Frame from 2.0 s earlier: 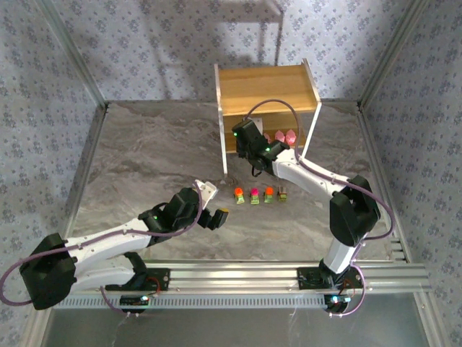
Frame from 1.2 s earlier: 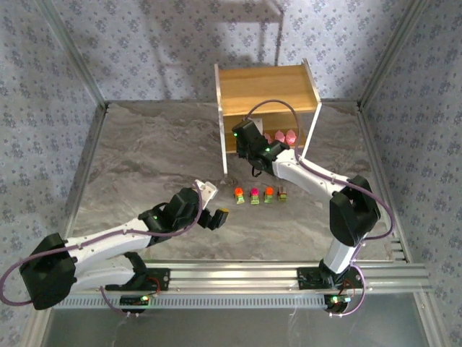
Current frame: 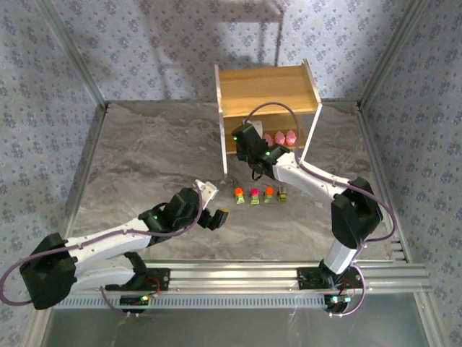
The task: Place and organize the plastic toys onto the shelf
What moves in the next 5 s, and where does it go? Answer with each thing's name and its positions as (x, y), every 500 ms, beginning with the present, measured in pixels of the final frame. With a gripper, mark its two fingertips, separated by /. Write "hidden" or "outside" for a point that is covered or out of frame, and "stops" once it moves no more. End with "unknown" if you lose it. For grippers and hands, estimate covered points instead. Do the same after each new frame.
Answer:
robot's left gripper: (205, 196)/(225, 210) (205, 196)/(225, 210) (205, 196)/(225, 210) (205, 196)/(225, 210) (205, 197)/(225, 212) (210, 200)/(229, 215) (212, 201)/(231, 217) stops
robot's right gripper: (244, 145)/(255, 144) (245, 148)/(257, 147) (246, 153)/(260, 152) (253, 163)/(269, 162) (265, 174)/(283, 173) (280, 186)/(298, 186) (285, 192)/(303, 194) (283, 194)/(300, 196) (283, 192)/(298, 194) (281, 194)/(295, 195) (278, 190)/(291, 191)

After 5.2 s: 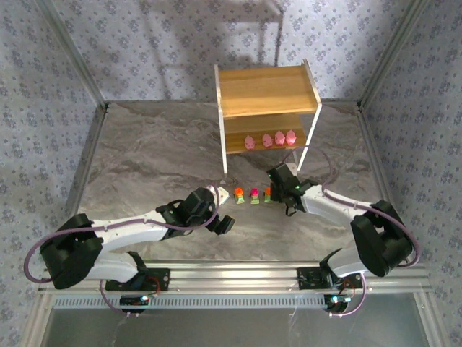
robot's left gripper: (213, 203)/(232, 218) (213, 203)/(232, 218) (213, 203)/(232, 218) (213, 203)/(232, 218) (213, 202)/(231, 218) (213, 202)/(231, 218) (213, 202)/(232, 218) (213, 202)/(232, 218) (213, 201)/(232, 217) (216, 201)/(234, 219) (222, 186)/(243, 203)
robot's right gripper: (277, 190)/(290, 190) (278, 190)/(289, 190) (278, 191)/(288, 191) (278, 190)/(287, 190) (278, 191)/(287, 191) (278, 191)/(287, 191) (278, 191)/(286, 191) (279, 191)/(285, 191) (281, 189)/(287, 190) (284, 184)/(290, 184) (290, 172)/(296, 173)

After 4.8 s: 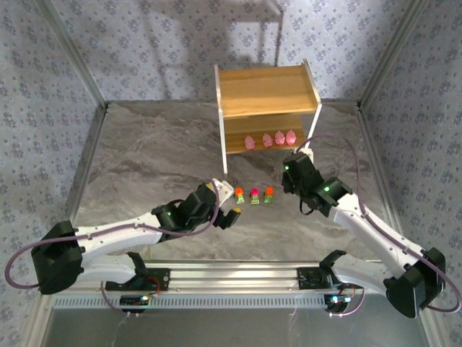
robot's left gripper: (216, 191)/(237, 209) (223, 187)/(244, 204) (217, 186)/(239, 202) stops
robot's right gripper: (290, 176)/(296, 177) (292, 162)/(299, 163) (294, 136)/(301, 136) (296, 106)/(303, 105) (302, 91)/(310, 91) (306, 89)/(312, 89) (305, 90)/(311, 90) (302, 91)/(309, 91) (302, 91)/(309, 91) (302, 91)/(309, 91) (297, 91)/(305, 91)

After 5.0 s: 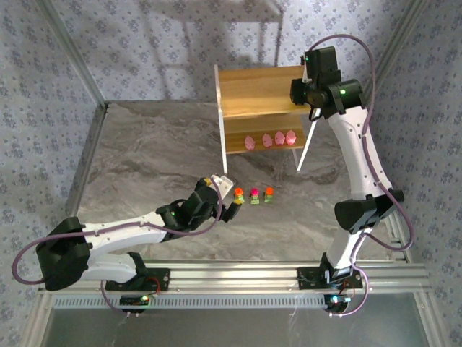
robot's left gripper: (215, 184)/(237, 200) (215, 184)/(237, 200) (215, 184)/(237, 200) (214, 183)/(237, 199) (210, 181)/(233, 196) (208, 181)/(231, 195) stops
robot's right gripper: (297, 91)/(306, 91) (297, 92)/(307, 92) (294, 91)/(311, 92) (292, 91)/(310, 91) (280, 116)/(299, 114) (272, 144)/(290, 141) (268, 159)/(285, 157) (266, 170)/(285, 168) (267, 176)/(285, 176) (262, 182)/(280, 182) (264, 191)/(278, 191)

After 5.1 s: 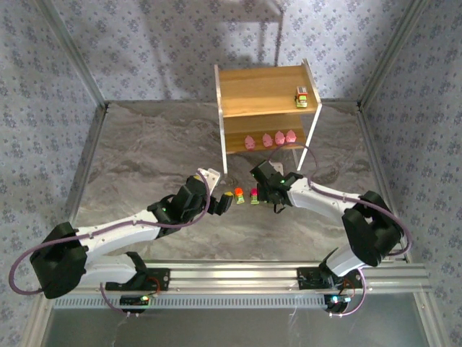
robot's right gripper: (264, 192)/(278, 192) (264, 195)/(277, 195) (264, 196)/(275, 196) (264, 196)/(274, 197) (265, 197)/(274, 197) (266, 197)/(273, 197) (268, 192)/(276, 193) (267, 180)/(275, 180) (269, 167)/(277, 166) (270, 152)/(278, 152) (271, 140)/(280, 139)

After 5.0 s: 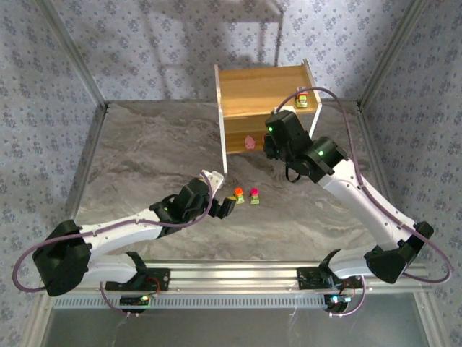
robot's right gripper: (271, 140)/(280, 139) (271, 131)/(281, 130) (276, 118)/(285, 117) (279, 104)/(289, 103) (280, 99)/(290, 98) (281, 99)/(291, 99) (280, 100)/(290, 99) (278, 101)/(289, 100) stops

